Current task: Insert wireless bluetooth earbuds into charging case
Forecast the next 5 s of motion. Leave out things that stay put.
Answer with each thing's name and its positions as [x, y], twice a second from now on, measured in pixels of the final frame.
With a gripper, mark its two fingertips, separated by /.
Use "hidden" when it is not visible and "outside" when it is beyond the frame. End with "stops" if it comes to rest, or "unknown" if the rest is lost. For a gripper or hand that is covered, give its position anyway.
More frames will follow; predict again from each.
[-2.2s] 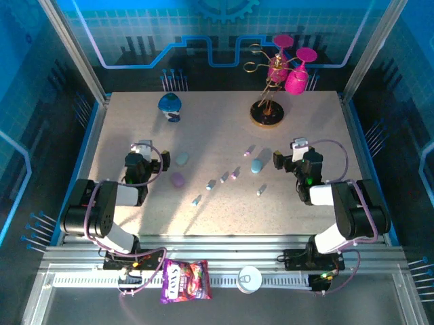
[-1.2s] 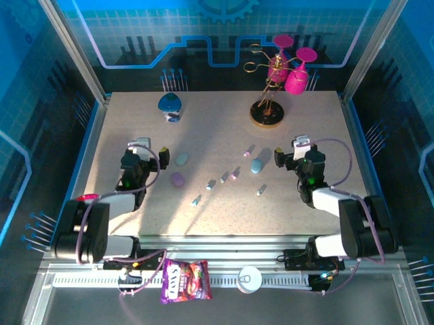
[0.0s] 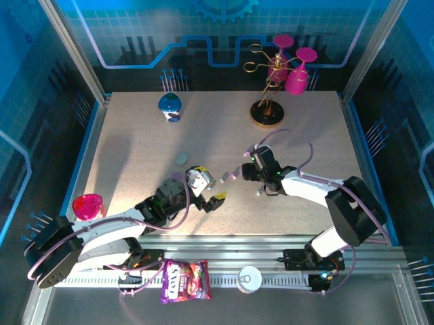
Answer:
light blue charging case: hidden hidden [255, 165] [241, 163] [234, 167] [229, 173] [224, 181] [223, 183] [223, 185] [223, 183] [224, 180]
robot's left gripper: [209, 171]/[225, 191] [210, 171]/[226, 192] [210, 171]/[226, 191] [197, 165]/[215, 182] [201, 172]/[215, 188] [216, 171]/[222, 190] [224, 180]/[224, 195] [225, 182]/[224, 198] [225, 182]/[225, 196] [225, 184]/[225, 192] [227, 178]/[226, 186]
robot's right gripper: [248, 165]/[267, 165] [252, 168]/[262, 167] [251, 168]/[259, 167] [242, 169]/[248, 164] [237, 170]/[242, 165] [233, 178]/[235, 173] [229, 186]/[231, 180] [229, 188]/[230, 182] [228, 190]/[229, 184] [228, 192]/[229, 182] [227, 185]/[229, 176]

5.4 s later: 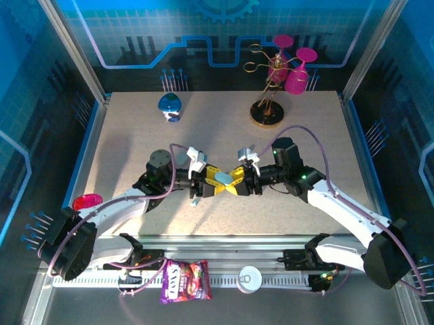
robot's right gripper: [228, 183]/[228, 178] [230, 182]/[230, 177] [230, 185]/[230, 179] [229, 184]/[229, 179] [229, 186]/[229, 179] [230, 181]/[232, 168] [231, 177]/[236, 159] [229, 183]/[234, 165] [228, 181]/[232, 168] [231, 170]/[233, 164] [231, 170]/[231, 170]

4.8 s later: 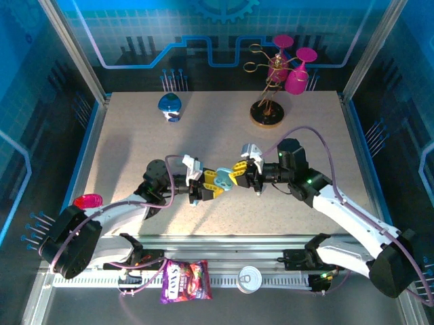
light blue charging case: [224, 179] [224, 178] [225, 175] [225, 175] [224, 171] [215, 163] [205, 153] [198, 146] stops
robot's left gripper: [224, 180]/[224, 188] [225, 176]/[225, 190] [224, 172]/[225, 187] [225, 174]/[225, 185] [225, 175]/[225, 182] [212, 163]/[214, 170] [204, 156]/[207, 163] [195, 147]/[199, 154] stops
robot's right gripper: [230, 172]/[231, 169] [232, 169]/[232, 169] [233, 165]/[233, 165] [232, 166]/[233, 165] [231, 170]/[237, 158] [248, 155]/[258, 148] [229, 174]/[239, 172] [203, 196]/[210, 197] [191, 196]/[199, 199] [191, 201]/[198, 203] [188, 201]/[194, 203]

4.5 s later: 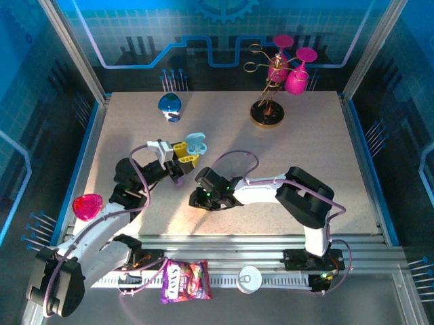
light blue charging case: [196, 144] [196, 144] [197, 144] [197, 144] [197, 144] [197, 144] [197, 144] [198, 145] [201, 146] [204, 148] [208, 150]
robot's left gripper: [193, 146]/[198, 153] [193, 146]/[198, 153] [194, 146]/[199, 153] [195, 146]/[199, 153] [195, 146]/[199, 153] [195, 146]/[199, 153] [195, 146]/[199, 153] [195, 147]/[199, 154] [196, 147]/[200, 154] [199, 149]/[203, 156] [205, 152]/[209, 159]
robot's right gripper: [191, 201]/[198, 203] [188, 201]/[194, 203] [187, 200]/[193, 202] [187, 200]/[192, 201] [188, 198]/[191, 199] [186, 197]/[189, 198] [185, 197]/[188, 198] [209, 180]/[212, 180] [241, 174]/[244, 175] [258, 175]/[260, 176] [264, 177]/[266, 178]

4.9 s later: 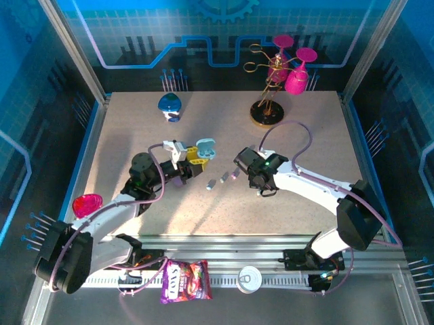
light blue charging case: [206, 149] [213, 154] [220, 160] [223, 164] [225, 165] [225, 164] [225, 163] [225, 163] [218, 159] [209, 157] [206, 159]
light blue earbud: hidden hidden hidden hidden hidden hidden [229, 168] [229, 168] [222, 162] [214, 160] [210, 161]
robot's left gripper: [204, 151]/[208, 158] [212, 156]/[216, 163] [218, 162]/[221, 169] [222, 166]/[224, 173] [222, 167]/[224, 174] [223, 166]/[224, 173] [223, 164]/[225, 172] [224, 165]/[225, 173] [216, 159]/[218, 167] [205, 156]/[208, 165] [203, 159]/[206, 168]
robot's right gripper: [263, 177]/[266, 177] [264, 174]/[266, 175] [254, 168]/[257, 168] [234, 164]/[237, 163] [229, 164]/[232, 163] [226, 166]/[233, 163] [231, 160]/[240, 157] [230, 162]/[239, 160] [248, 161]/[259, 161] [226, 177]/[236, 178] [196, 177]/[206, 175]

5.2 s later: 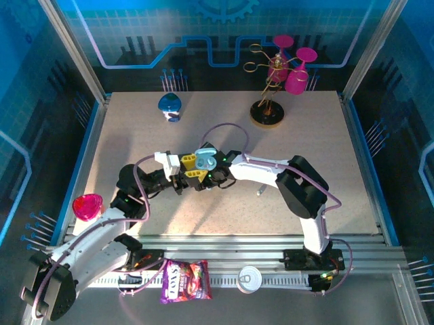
light blue earbud: [209, 186] [208, 189] [206, 192] [205, 195] hidden hidden hidden hidden hidden hidden hidden
robot's right gripper: [197, 183]/[208, 179] [195, 187]/[205, 183] [189, 195]/[198, 190] [190, 191]/[201, 185] [191, 195]/[202, 190] [189, 200]/[198, 194] [197, 193]/[208, 190] [198, 194]/[206, 192] [197, 197]/[205, 195] stops

